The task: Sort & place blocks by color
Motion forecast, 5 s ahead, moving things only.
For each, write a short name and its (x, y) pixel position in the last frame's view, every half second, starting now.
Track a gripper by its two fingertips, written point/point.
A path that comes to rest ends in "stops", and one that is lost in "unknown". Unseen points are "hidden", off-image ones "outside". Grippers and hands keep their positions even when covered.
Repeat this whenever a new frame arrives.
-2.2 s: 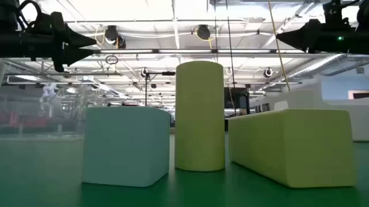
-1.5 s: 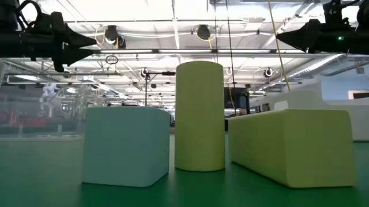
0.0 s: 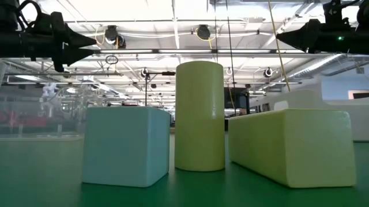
robot's right gripper: (276, 43)/(279, 45) (276, 43)/(279, 45) (277, 40)/(279, 46) (278, 38)/(279, 48) (289, 32)/(288, 44) (290, 36)/(289, 48) (291, 20)/(291, 33) (267, 21)/(269, 31) (253, 38)/(260, 44) (268, 79)/(278, 81) (277, 105)/(288, 106)

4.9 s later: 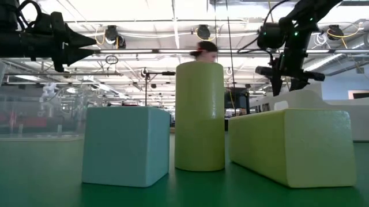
small blue cube: hidden hidden hidden hidden hidden hidden hidden (247, 97) (239, 76) (228, 50) (218, 23)
robot's left gripper: (95, 51)/(97, 42) (95, 51)/(97, 42) (95, 51)/(97, 42) (95, 51)/(97, 42) (95, 51)/(97, 42) (95, 51)/(97, 42) (95, 51)/(97, 42) (95, 51)/(97, 42) (95, 51)/(97, 42) (95, 51)/(97, 42) (82, 19)/(79, 4)
robot's right gripper: (275, 101)/(287, 103) (273, 117)/(283, 117) (273, 126)/(282, 125) (274, 129)/(284, 128) (283, 141)/(294, 140) (287, 142)/(292, 141) (277, 129)/(281, 129) (250, 102)/(253, 105) (227, 58)/(228, 63) (219, 28)/(218, 33) (215, 14)/(215, 20)

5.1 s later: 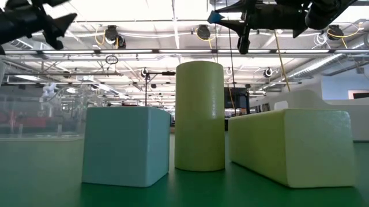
small blue cube: (216, 18) (238, 10) (261, 3) (287, 31) (314, 79) hidden hidden hidden hidden hidden hidden
robot's left gripper: (77, 12)/outside (77, 10)/outside (87, 14)/outside (91, 23)/(82, 4) (91, 23)/(82, 4) (92, 25)/(84, 6) (93, 25)/(86, 6) (114, 29)/(116, 12) (104, 76)/(116, 69) (104, 103)/(117, 100) (111, 118)/(121, 118)
robot's right gripper: (215, 13)/(215, 19) (220, 0)/(219, 8) outside/(272, 1) (295, 30)/(296, 37) (315, 78)/(316, 82) (315, 75)/(316, 85) (302, 71)/(306, 82) (240, 46)/(247, 59) (227, 52)/(235, 62) (223, 62)/(231, 70) (223, 62)/(231, 70)

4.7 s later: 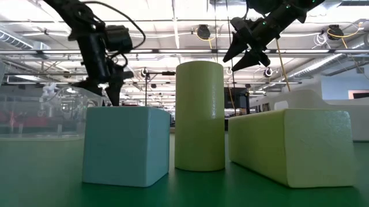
small teal cube: hidden hidden hidden (149, 71) (158, 42) (169, 12) (177, 10) (179, 9) (194, 9) (262, 8) (303, 7)
robot's left gripper: (107, 111)/(118, 110) (110, 122)/(120, 123) (110, 131)/(116, 131) (139, 92)/(145, 87) (167, 26)/(169, 15) (171, 18)/(172, 6) (182, 15)/(183, 3) (183, 15)/(184, 3) (183, 20)/(184, 5) (180, 27)/(181, 12) (175, 45)/(178, 31)
robot's right gripper: (223, 62)/(231, 70) (224, 62)/(231, 70) (223, 62)/(232, 70) (209, 40)/(215, 50) (184, 18)/(189, 24) (177, 11)/(182, 16) (177, 5)/(182, 11) (178, 6)/(181, 10) (184, 10)/(185, 16) (237, 26)/(238, 36) outside

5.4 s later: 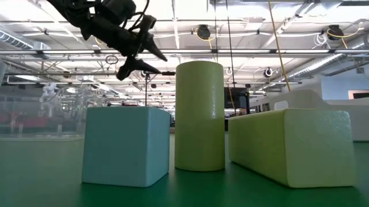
tan rectangular wooden block: hidden hidden hidden hidden hidden hidden hidden hidden hidden (114, 83) (126, 45)
robot's left gripper: (161, 72)/(167, 61) (155, 80)/(161, 70) (151, 81)/(157, 72) (138, 70)/(145, 64) (112, 66)/(120, 65) (92, 94)/(100, 96) (84, 110)/(95, 115) (86, 125)/(98, 128) (86, 128)/(93, 130) (98, 107)/(105, 108) (131, 45)/(136, 40)
robot's right gripper: outside outside outside outside (330, 20)/(320, 53) (253, 52)/(256, 70) (229, 44)/(231, 60) (225, 45)/(227, 60) (222, 50)/(227, 63) (218, 47)/(222, 60) (217, 53)/(224, 62)

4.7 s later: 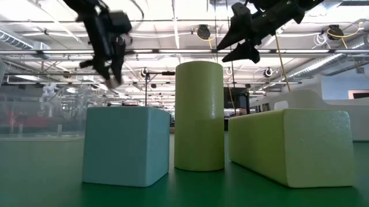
tan rectangular wooden block: (114, 83) (135, 20) (91, 42) (47, 65) (33, 90) (27, 116) (24, 126) stops
robot's left gripper: (114, 86)/(120, 84) (138, 24)/(142, 16) (128, 14)/(132, 3) (50, 65)/(59, 61) (24, 107)/(39, 107) (51, 93)/(72, 88) (93, 78)/(108, 75) (89, 108)/(105, 105) (87, 125)/(104, 124) (90, 133)/(102, 132) (110, 117)/(119, 115)
robot's right gripper: (217, 50)/(222, 60) (217, 52)/(223, 61) (215, 49)/(222, 59) (215, 49)/(221, 59) (214, 46)/(220, 56) (216, 51)/(223, 61) (217, 52)/(223, 61) (217, 52)/(223, 61) (217, 52)/(223, 61) (217, 52)/(223, 61) (222, 68)/(229, 77)

